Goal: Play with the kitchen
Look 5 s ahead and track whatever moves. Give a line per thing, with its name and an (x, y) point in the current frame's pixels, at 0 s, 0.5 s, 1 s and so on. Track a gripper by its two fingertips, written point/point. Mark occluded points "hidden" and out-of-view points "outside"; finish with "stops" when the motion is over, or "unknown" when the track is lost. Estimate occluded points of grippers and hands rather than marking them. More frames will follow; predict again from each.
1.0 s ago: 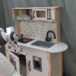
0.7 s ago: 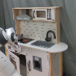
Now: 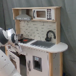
white toy oven door with window: (14, 65) (14, 65) (14, 65) (14, 65) (13, 66) (12, 66) hidden hidden hidden hidden hidden
robot gripper: (19, 55)/(20, 55) (18, 55)/(19, 55) (19, 56)/(20, 56) (19, 58)/(20, 58) (18, 60)/(19, 59) (17, 61)/(18, 61) (15, 63)/(16, 62) (13, 64)/(14, 63) (11, 64)/(12, 64) (8, 64)/(9, 64) (6, 64)/(7, 63)

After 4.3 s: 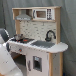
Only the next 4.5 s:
robot gripper: (9, 64)/(9, 64) (6, 64)/(7, 63) (4, 63)/(5, 63) (2, 63)/(3, 62) (1, 62)/(2, 62) outside outside outside outside outside

